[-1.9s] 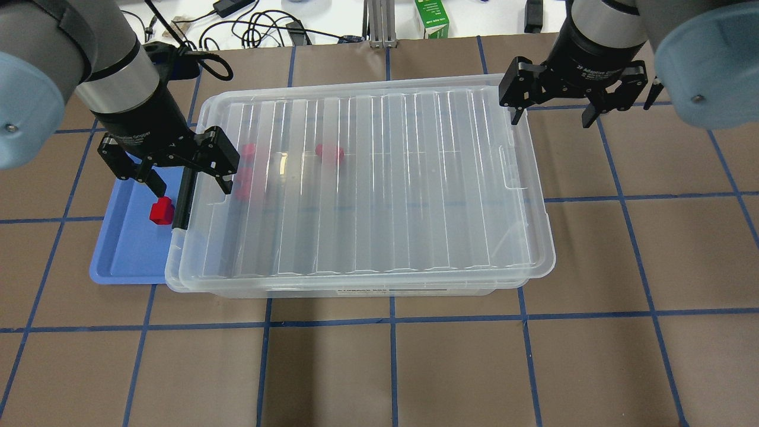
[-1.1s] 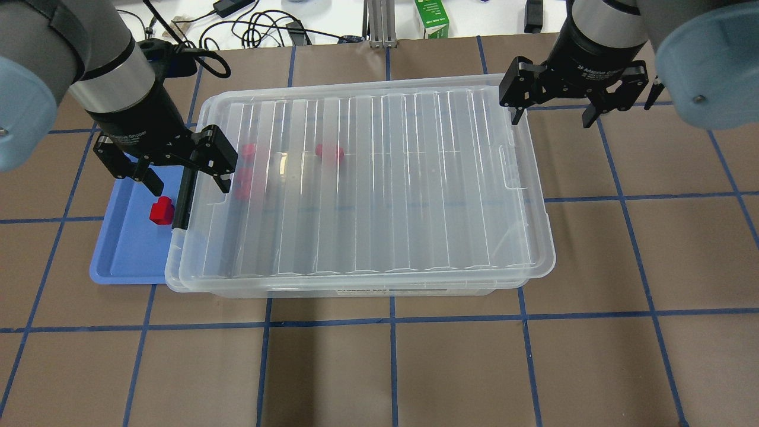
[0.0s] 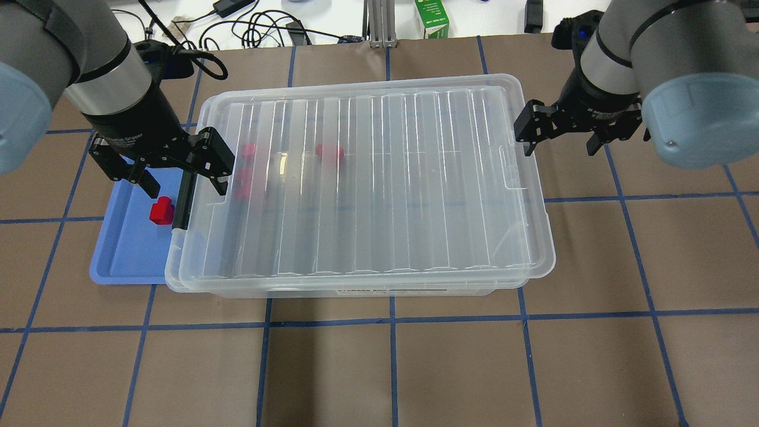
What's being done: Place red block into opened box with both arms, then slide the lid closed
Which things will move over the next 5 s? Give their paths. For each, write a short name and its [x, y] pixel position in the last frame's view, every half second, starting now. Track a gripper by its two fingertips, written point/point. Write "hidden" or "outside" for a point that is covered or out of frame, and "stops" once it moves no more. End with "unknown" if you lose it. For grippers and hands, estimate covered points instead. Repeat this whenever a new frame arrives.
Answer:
clear plastic lid: [361, 181] [361, 181] [375, 181] [392, 179] [419, 178] [450, 177] [481, 177] [507, 178] stops
robot's left gripper: [160, 193]/[222, 190] [160, 189]/[222, 186] [162, 188]/[223, 185] [160, 187]/[222, 184] [162, 187]/[223, 184] [148, 182]/[209, 178] [74, 175]/[131, 171] [66, 173]/[117, 171] [92, 180]/[137, 178] [113, 197]/[154, 194] [132, 211]/[170, 208]
robot's right gripper: [529, 148]/[587, 148] [521, 166]/[573, 166] [521, 164]/[571, 164] [545, 160]/[595, 160] [575, 159]/[626, 156] [607, 159]/[657, 155] [638, 161]/[689, 156] [665, 165]/[716, 160] [669, 165]/[720, 160] [679, 155]/[733, 148] [726, 121]/outside

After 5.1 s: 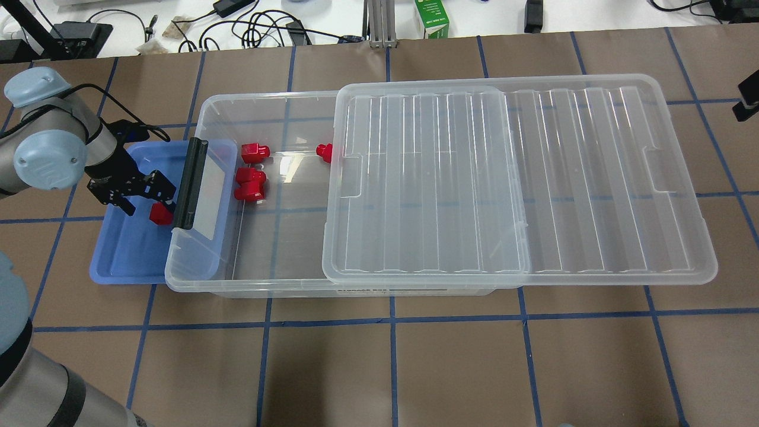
red block: [161, 211] [161, 211] [156, 208] [132, 169] [133, 139] [184, 140] [232, 172] [251, 193] [262, 204] [272, 214] [277, 218]
robot's left gripper: [135, 214]/[173, 211] [145, 221]/[180, 218] [156, 218]/[169, 217] [130, 176]/[145, 176] [123, 145]/[140, 144] [186, 148]/[204, 146] [233, 184]/[251, 183] [257, 208]/[273, 207] [268, 220]/[284, 218] [272, 226]/[287, 225] [274, 229]/[289, 228]
robot's right gripper: [738, 115]/outside [713, 104]/outside [595, 96]/[663, 99] [549, 95]/[615, 101] stops

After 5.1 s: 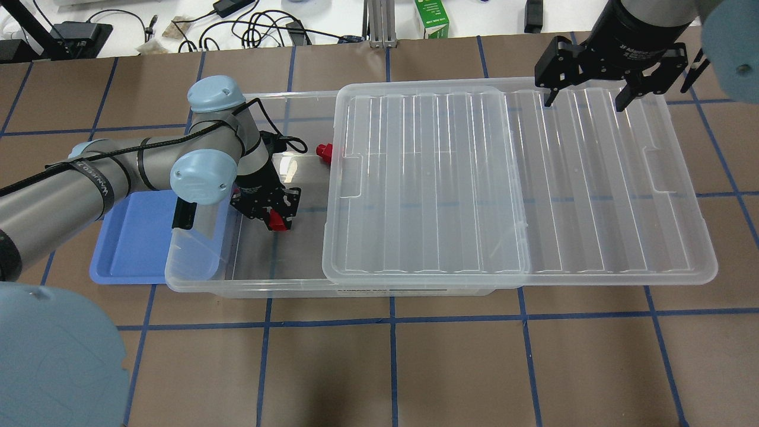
clear plastic lid: [510, 178] [510, 178] [510, 178] [510, 178] [510, 178] [510, 178] [510, 178] [510, 178] [503, 178] [470, 178] [429, 179]
robot's left gripper: [274, 229]/[289, 228] [256, 219]/[295, 217] [236, 185]/[280, 184] [198, 157]/[252, 155] [175, 167]/[235, 165] [174, 188]/[235, 186] [169, 186]/[230, 185] stops
robot's right gripper: [549, 100]/[615, 105] [550, 99]/[616, 105] [554, 98]/[620, 102] [557, 99]/[623, 102] [585, 98]/[653, 96] [710, 109]/outside [750, 152]/outside [720, 174]/outside [688, 175]/[741, 174] [650, 168]/[703, 167] [606, 163]/[659, 162]

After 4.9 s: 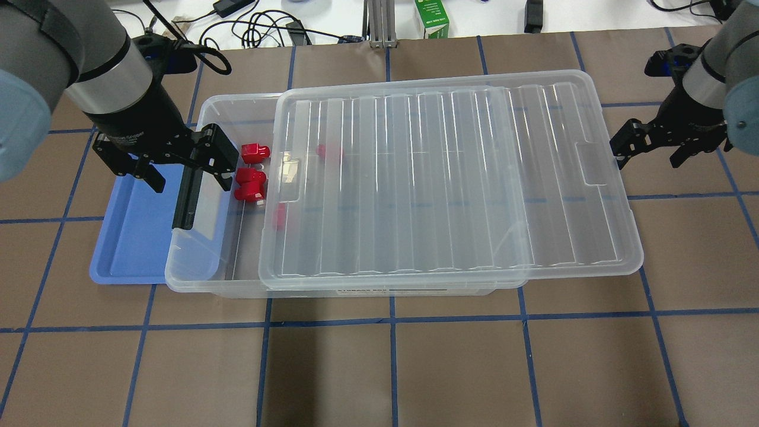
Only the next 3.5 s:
clear plastic lid: [442, 178] [399, 181] [379, 182] [370, 182] [362, 182] stops
robot's right gripper: [620, 164]/[673, 163] [576, 160]/[628, 161] [546, 159]/[597, 160] [533, 152]/[585, 151] [549, 111]/[607, 110] [566, 100]/[633, 100] [547, 106]/[614, 107] [544, 108]/[611, 108]

